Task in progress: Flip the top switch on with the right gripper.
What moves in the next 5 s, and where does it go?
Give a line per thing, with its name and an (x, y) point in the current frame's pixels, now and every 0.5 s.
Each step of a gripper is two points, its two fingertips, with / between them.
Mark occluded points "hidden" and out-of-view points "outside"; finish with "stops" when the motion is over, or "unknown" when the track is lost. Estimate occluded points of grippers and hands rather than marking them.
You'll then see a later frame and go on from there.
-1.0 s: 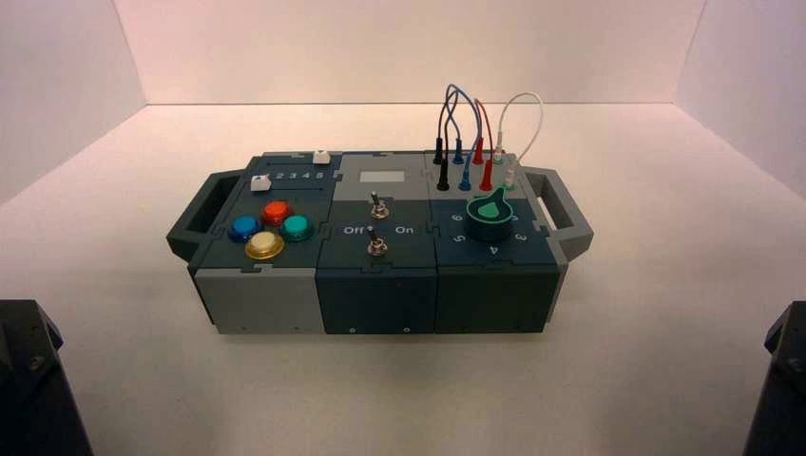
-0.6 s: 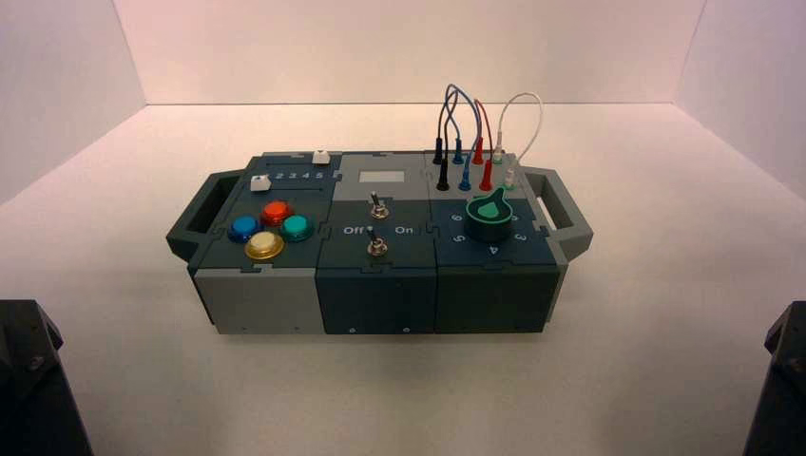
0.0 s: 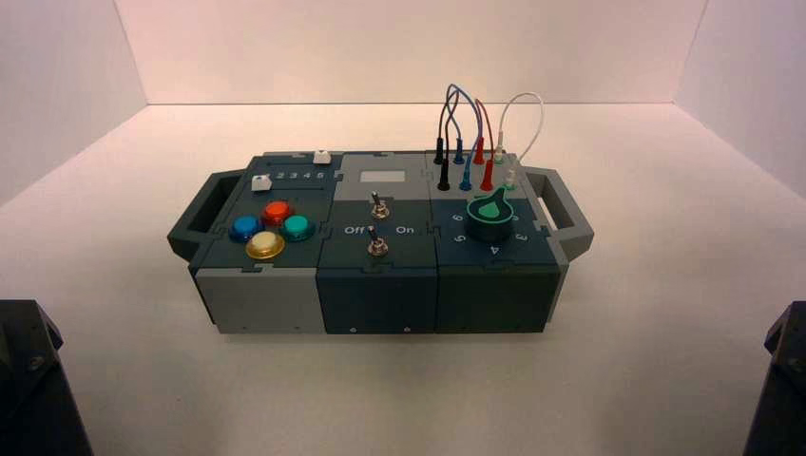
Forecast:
robot's left gripper: outside (134, 87)/(134, 87) (202, 142)/(202, 142) (217, 178)/(217, 177) (226, 203)/(226, 203) (234, 201)/(235, 201) stops
robot's right gripper: outside outside outside outside (500, 38)/(501, 38) (435, 67)/(436, 67) (391, 128)/(393, 128) (358, 169)/(359, 169) (336, 187)/(337, 187) (347, 208)/(348, 208) (357, 212)/(358, 212)

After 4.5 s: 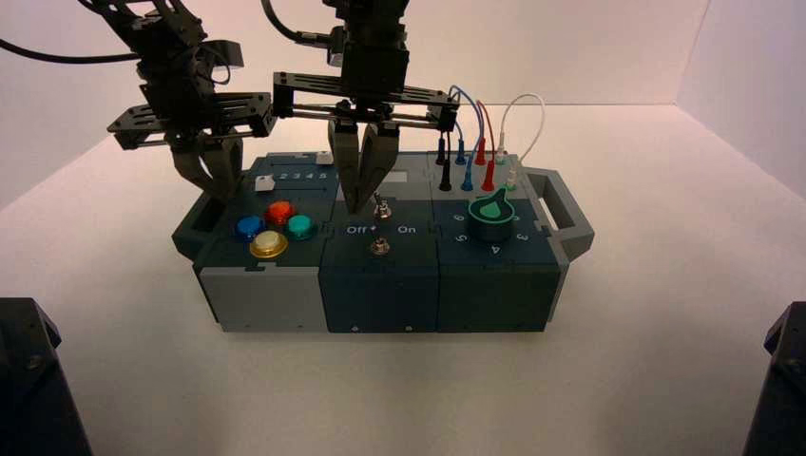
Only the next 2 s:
robot's right gripper: (347, 208)/(348, 208) (357, 212)/(358, 212) (360, 208)/(361, 208) (373, 207)/(374, 207) (374, 187)/(375, 187)

